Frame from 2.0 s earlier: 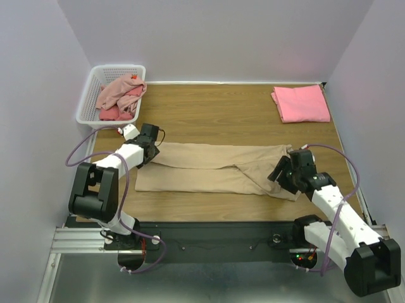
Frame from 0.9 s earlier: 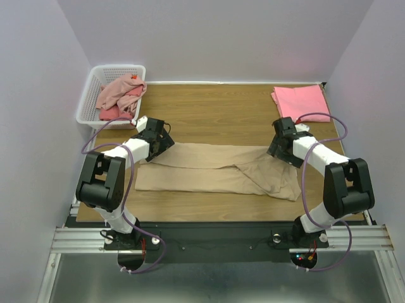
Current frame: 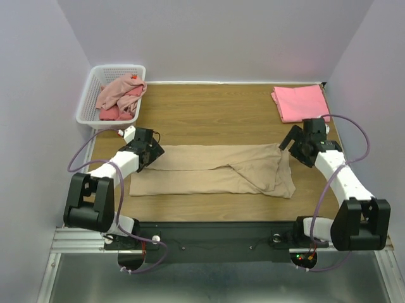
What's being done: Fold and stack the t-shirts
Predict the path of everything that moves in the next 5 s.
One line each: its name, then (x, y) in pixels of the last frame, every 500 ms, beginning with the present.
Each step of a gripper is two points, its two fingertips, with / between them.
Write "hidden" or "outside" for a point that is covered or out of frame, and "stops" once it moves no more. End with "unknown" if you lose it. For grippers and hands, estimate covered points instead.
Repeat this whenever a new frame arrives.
tan t-shirt: (215, 170) (215, 170) (213, 165) (214, 164) (214, 166) (211, 167) (212, 166) (213, 164) (210, 149) (210, 143) (210, 143)
left gripper: (163, 151)/(145, 167) (166, 151)/(144, 169) (175, 159)/(152, 178) (203, 185)/(178, 206) (224, 200)/(196, 220) (223, 201)/(194, 219) (204, 197)/(177, 218) (187, 193)/(161, 218) (184, 187)/(159, 214) (184, 184)/(160, 205) (185, 192)/(168, 204)
right gripper: (281, 148)/(304, 165) (263, 167)/(286, 180) (254, 151)/(276, 160) (234, 117)/(254, 123) (212, 104)/(231, 108) (205, 100)/(223, 104) (209, 106)/(224, 107) (192, 138)/(206, 138) (195, 125)/(210, 127) (206, 128)/(221, 128) (227, 157)/(245, 159)

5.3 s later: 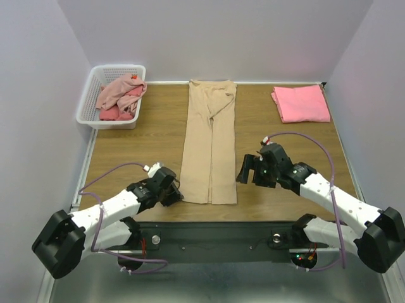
tan t-shirt: (210, 143) (210, 143) (210, 143) (210, 143) (210, 138) (210, 134) (211, 127) (211, 123) stops
left gripper: (183, 197)/(175, 203) (182, 198)/(176, 202) (183, 199)/(179, 201) (184, 198)/(181, 200) (188, 183)/(185, 186) (192, 168)/(190, 171) (193, 143)/(191, 146) (193, 126)/(190, 129) (194, 122)/(190, 125) (194, 121)/(188, 128) (186, 122)/(193, 142)
right gripper: (239, 181)/(260, 186) (237, 195)/(256, 199) (232, 201)/(243, 204) (234, 201)/(239, 203) (232, 182)/(236, 184) (230, 163)/(233, 165) (229, 140)/(233, 142) (232, 125)/(236, 127) (231, 122)/(235, 124) (231, 125)/(239, 129) (233, 142)/(250, 148)

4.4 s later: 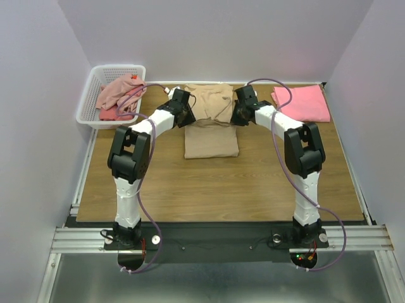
tan t-shirt: (211, 121) (211, 121) (211, 121) (211, 121) (212, 126) (215, 138) (214, 132) (214, 129) (214, 128) (213, 122) (212, 120)
left gripper: (196, 121)/(187, 126) (188, 121)/(192, 139) (184, 132)/(193, 153) (188, 147)/(191, 155) (192, 157)/(191, 159) (196, 165)/(193, 168) (192, 135)/(190, 138) (192, 119)/(190, 122) (192, 111)/(191, 114) (194, 101)/(192, 104) (196, 98)/(191, 102)
right gripper: (231, 122)/(237, 125) (233, 139)/(248, 144) (234, 153)/(248, 158) (234, 155)/(242, 157) (237, 157)/(241, 159) (245, 159)/(248, 162) (241, 133)/(244, 135) (240, 119)/(243, 121) (239, 113)/(242, 115) (239, 106)/(242, 108) (237, 104)/(244, 108)

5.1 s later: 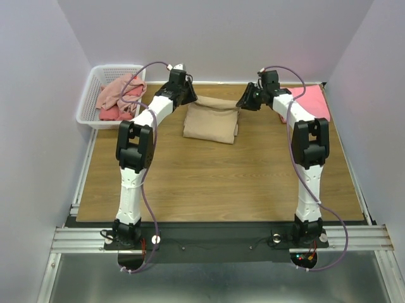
tan t-shirt: (212, 120) (211, 119) (211, 119) (212, 119) (219, 118) (258, 106) (279, 98) (283, 95) (287, 93) (291, 96) (297, 100)
left gripper: (197, 98)/(191, 103) (191, 87)/(197, 108) (173, 112)/(183, 135) (153, 140)/(173, 157) (145, 145)/(166, 161) (143, 140)/(163, 156) (145, 137)/(164, 156) (146, 136)/(164, 156) stops
right gripper: (237, 105)/(244, 109) (235, 110)/(252, 117) (227, 124)/(241, 129) (228, 123)/(238, 126) (236, 120)/(240, 121) (270, 102)/(274, 103) (285, 89)/(289, 90) (290, 86)/(294, 87) (295, 84)/(299, 85) (301, 86)/(305, 88) (304, 92)/(308, 93)

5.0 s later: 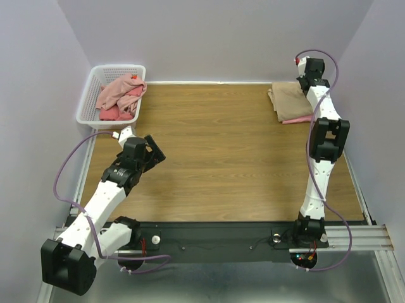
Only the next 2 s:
left gripper: (149, 136)/(165, 157) (148, 135)/(165, 156) (143, 132)/(161, 153) (133, 133)/(154, 151) (122, 139)/(146, 153)
right gripper: (304, 92)/(308, 93) (303, 96)/(323, 96) (297, 112)/(325, 114) (281, 156)/(299, 165) (280, 157)/(298, 168)

